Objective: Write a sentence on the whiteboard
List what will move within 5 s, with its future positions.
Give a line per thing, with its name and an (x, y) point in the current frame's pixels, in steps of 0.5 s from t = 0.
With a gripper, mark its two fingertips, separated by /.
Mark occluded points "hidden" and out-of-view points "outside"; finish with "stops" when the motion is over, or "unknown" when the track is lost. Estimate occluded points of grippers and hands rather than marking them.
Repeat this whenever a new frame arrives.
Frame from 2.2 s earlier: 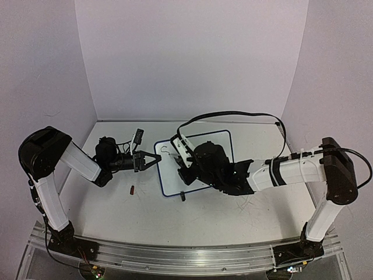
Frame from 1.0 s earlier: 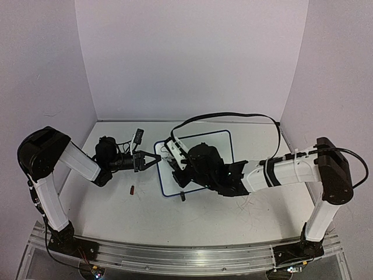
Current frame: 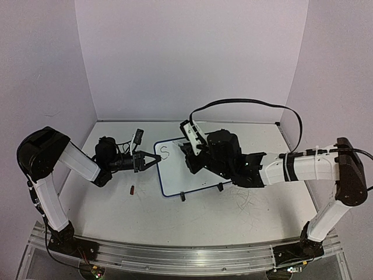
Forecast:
white marker: (184, 148) (182, 150) (181, 150) (181, 152) (181, 155) (181, 161) (184, 162) (185, 160) (180, 156) stops
right gripper: (180, 148)/(182, 145) (178, 150)/(180, 147) (177, 150)/(180, 147) (177, 152)/(179, 148) (176, 155)/(178, 152) (176, 161)/(178, 157) (180, 162)/(182, 158) (180, 160)/(183, 157) (175, 156)/(177, 152) stops

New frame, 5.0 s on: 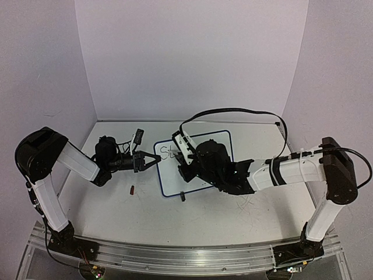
white marker: (178, 156) (184, 154) (187, 153) (185, 154) (185, 153) (185, 154) (185, 156) (186, 158) (186, 160) (187, 160) (192, 157)
right gripper: (174, 156)/(177, 153) (180, 154)/(182, 151) (183, 153)/(185, 150) (180, 154)/(183, 150) (181, 153)/(183, 150) (181, 154)/(183, 150) (181, 156)/(184, 153) (182, 158)/(184, 155) (182, 160)/(185, 156) (183, 160)/(186, 157) (188, 156)/(190, 153)

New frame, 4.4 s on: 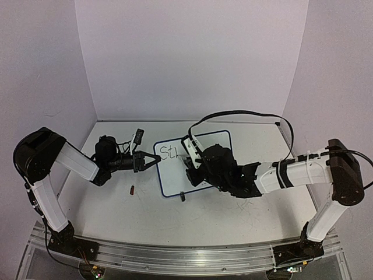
white marker: (186, 161) (191, 157) (195, 154) (193, 154) (191, 153) (190, 154) (190, 157) (193, 161) (194, 158) (193, 155) (194, 152)
right gripper: (182, 161)/(185, 157) (187, 157)/(189, 154) (191, 153)/(194, 150) (189, 153)/(191, 150) (187, 153)/(189, 150) (186, 153)/(189, 150) (186, 157)/(189, 154) (189, 161)/(192, 157) (191, 158)/(193, 154) (189, 154)/(192, 151) (191, 151)/(193, 148)

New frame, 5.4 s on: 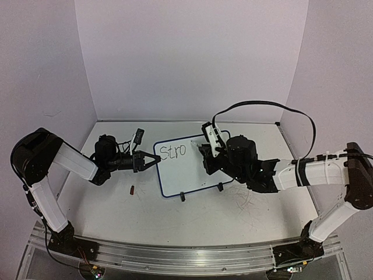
white marker: (202, 149) (198, 152) (197, 152) (196, 152) (196, 155) (196, 158) (196, 157) (196, 153) (197, 153) (198, 154) (201, 154)
right gripper: (198, 148)/(200, 145) (194, 151)/(197, 148) (193, 151)/(196, 148) (193, 152)/(195, 149) (193, 154)/(195, 151) (193, 158)/(195, 154) (193, 157)/(195, 154) (193, 153)/(195, 150) (194, 152)/(196, 149) (195, 153)/(197, 150) (197, 154)/(199, 151)

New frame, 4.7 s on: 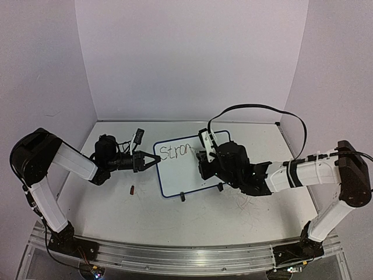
white marker: (199, 155) (202, 154) (205, 152) (206, 151) (204, 151) (202, 151) (201, 155) (202, 158) (203, 156) (204, 152) (205, 152)
right gripper: (195, 155)/(198, 152) (199, 153)/(201, 150) (202, 152)/(205, 149) (202, 150)/(205, 148) (201, 150)/(204, 147) (199, 150)/(202, 148) (198, 154)/(201, 151) (198, 157)/(201, 154) (200, 155)/(203, 153) (201, 151)/(204, 148) (202, 151)/(205, 149)

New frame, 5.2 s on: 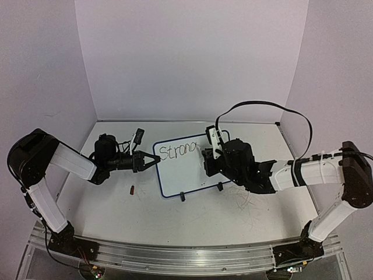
white marker: (205, 153) (204, 159) (202, 162) (201, 161) (205, 157) (209, 153) (212, 150) (212, 150) (209, 152) (212, 151) (214, 151)
right gripper: (202, 152)/(205, 149) (200, 158)/(203, 156) (199, 161)/(201, 158) (197, 161)/(200, 158) (201, 157)/(204, 154) (205, 153)/(208, 150) (209, 150)/(211, 147) (209, 149)/(212, 146) (205, 151)/(208, 148) (209, 150)/(212, 148) (211, 150)/(214, 148)

